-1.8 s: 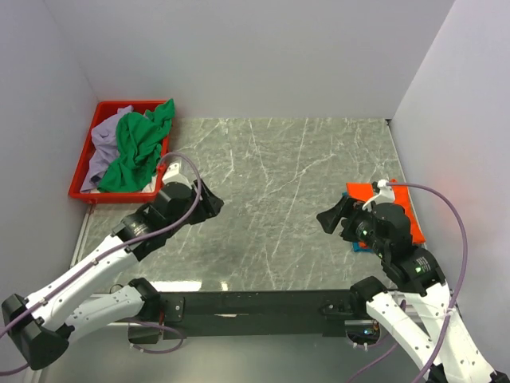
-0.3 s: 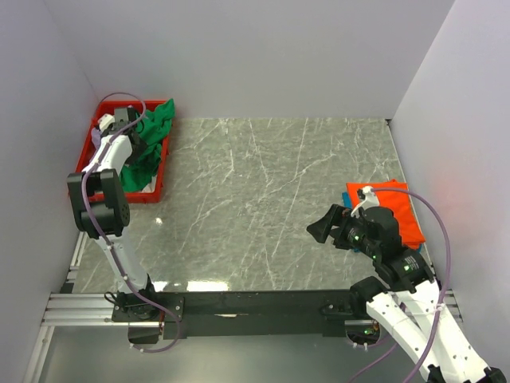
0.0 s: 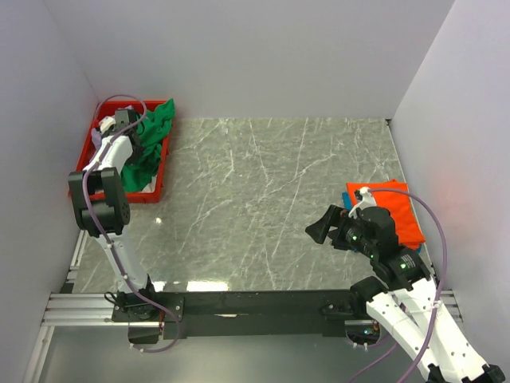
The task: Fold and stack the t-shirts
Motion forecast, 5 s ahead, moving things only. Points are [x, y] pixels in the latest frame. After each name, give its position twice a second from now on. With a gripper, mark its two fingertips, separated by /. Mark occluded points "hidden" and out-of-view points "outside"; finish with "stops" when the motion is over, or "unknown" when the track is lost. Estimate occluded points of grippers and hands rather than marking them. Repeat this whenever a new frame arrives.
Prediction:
green t-shirt: [139, 149] [139, 147] [155, 128] [237, 181] [249, 198] [255, 206] [255, 206] [255, 206] [255, 206] [256, 205] [255, 199]
robot's left gripper: [134, 161]/[134, 161] [130, 139]/[130, 139] [155, 71]/[155, 71] [209, 133]/[211, 133] [213, 210]/[220, 207] [236, 247]/[243, 247] [240, 248]/[251, 249] [241, 252]/[241, 252] [229, 252]/[229, 252] [206, 234]/[206, 234] [170, 189]/[170, 189]
robot's right gripper: [306, 228]/[326, 233] [303, 224]/[322, 230] [299, 205]/[319, 211] [299, 204]/[318, 210] [296, 223]/[313, 229] [295, 222]/[311, 229] [295, 221]/[311, 228] [295, 224]/[311, 231] [288, 222]/[299, 226] [305, 217]/[305, 217] [342, 165]/[342, 165]

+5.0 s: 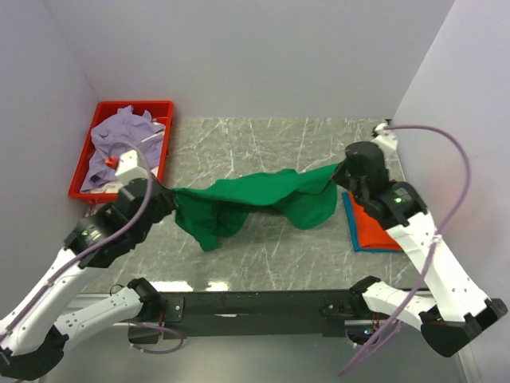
green t-shirt: [255, 199] [262, 191] [259, 170] [249, 121] [260, 96] [257, 163] [258, 181] stops
robot's left gripper: [173, 192]/[173, 192] [123, 166]/[123, 166] [133, 111]/[133, 111] [150, 32]/[150, 32] [148, 73]/[148, 73] [173, 209]/[174, 207] [164, 214]/[167, 211] [158, 228]/[166, 217] [162, 238]/[168, 228] [166, 234]/[166, 234] [162, 236]/[162, 236]
robot's right gripper: [339, 167]/[339, 167] [399, 141]/[399, 141] [404, 96]/[404, 96] [370, 30]/[370, 30] [377, 91]/[377, 91] [330, 225]/[330, 225] [326, 235]/[326, 235] [330, 235]/[331, 235] [330, 235]/[330, 235] [330, 235]/[330, 235] [332, 240]/[332, 240]

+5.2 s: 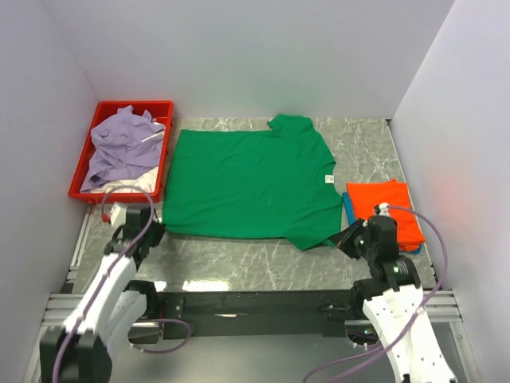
green t-shirt: [257, 184] [256, 177] [255, 171] stops
robot's left gripper: [162, 228]/[162, 228] [170, 197]/[170, 197] [171, 186]/[171, 186] [172, 186]/[172, 186] [172, 182]/[172, 182] [172, 180]/[172, 180] [173, 178]/[173, 178] [171, 176]/[178, 169] [178, 193]/[183, 187] stops
robot's right gripper: [331, 238]/[331, 238] [323, 197]/[323, 197] [320, 176]/[320, 176] [318, 168]/[318, 168] [319, 166]/[319, 166] [323, 166]/[323, 166] [323, 168]/[323, 168] [316, 161]/[326, 166] [297, 186]/[307, 190] [293, 186]/[302, 190] [280, 161]/[288, 165]

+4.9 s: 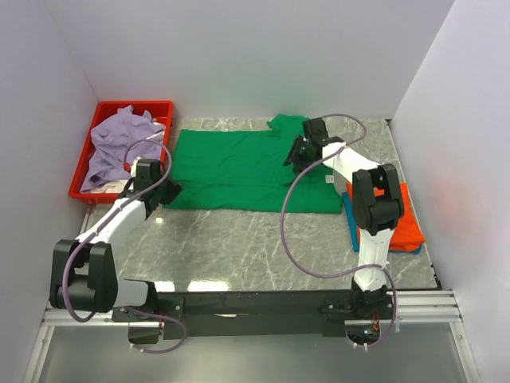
robot's left gripper: [178, 192]/[182, 187] [177, 193]/[181, 188] [177, 194]/[180, 190] [178, 195]/[181, 191] [177, 195]/[181, 191] [176, 196]/[180, 191] [166, 206]/[171, 199] [164, 209]/[169, 201] [164, 207]/[168, 202] stops
robot's right gripper: [284, 165]/[292, 169] [267, 154]/[276, 158] [303, 171]/[311, 176] [302, 187]/[305, 189] [292, 176]/[295, 178] [284, 175]/[287, 176] [300, 166]/[306, 169] [323, 199]/[331, 205] [336, 204]/[345, 212] [333, 208]/[341, 216] [337, 211]/[337, 211]

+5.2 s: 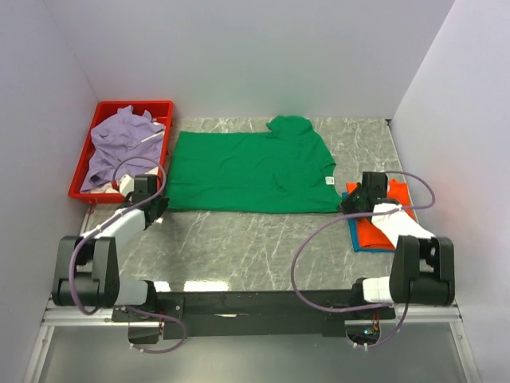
green t-shirt: [254, 170] [254, 181] [254, 193] [255, 201] stops
robot's left gripper: [162, 204]/[162, 204] [155, 212]/[155, 212] [154, 227]/[154, 227] [151, 237]/[157, 224] [156, 210]/[163, 198] [169, 164]/[175, 158] [176, 152]/[182, 148] [178, 157]/[183, 153] [180, 159]/[182, 158] stops
robot's right gripper: [340, 208]/[340, 208] [346, 211]/[346, 211] [349, 225]/[349, 225] [345, 223]/[352, 231] [336, 199]/[345, 208] [321, 153]/[330, 160] [314, 138]/[323, 143] [309, 130]/[317, 135] [305, 136]/[314, 141] [307, 142]/[316, 148] [312, 149]/[316, 151]

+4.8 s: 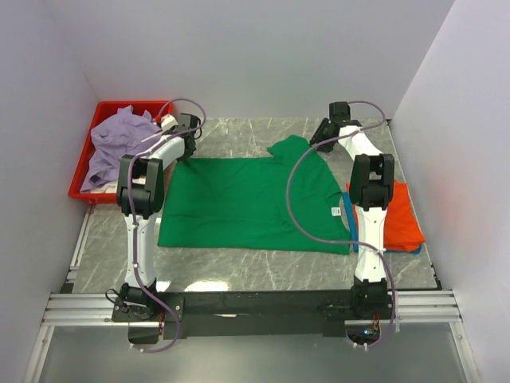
green t-shirt: [256, 202] [256, 202] [256, 202] [257, 202] [256, 210] [256, 215] stops
robot's left gripper: [182, 158]/[182, 158] [182, 157]/[182, 157] [183, 158]/[183, 158] [179, 158]/[179, 158] [174, 169]/[174, 169] [172, 185]/[172, 185] [172, 190]/[172, 190] [171, 194]/[171, 194] [166, 196]/[175, 187] [184, 196]/[193, 188] [187, 201]/[196, 193]
robot's right gripper: [311, 145]/[317, 149] [314, 151]/[314, 151] [320, 142]/[320, 142] [324, 159]/[324, 159] [328, 176]/[328, 176] [329, 195]/[329, 195] [328, 205]/[328, 205] [328, 211]/[328, 211] [325, 203]/[332, 208] [295, 179]/[304, 182] [284, 187]/[292, 190]

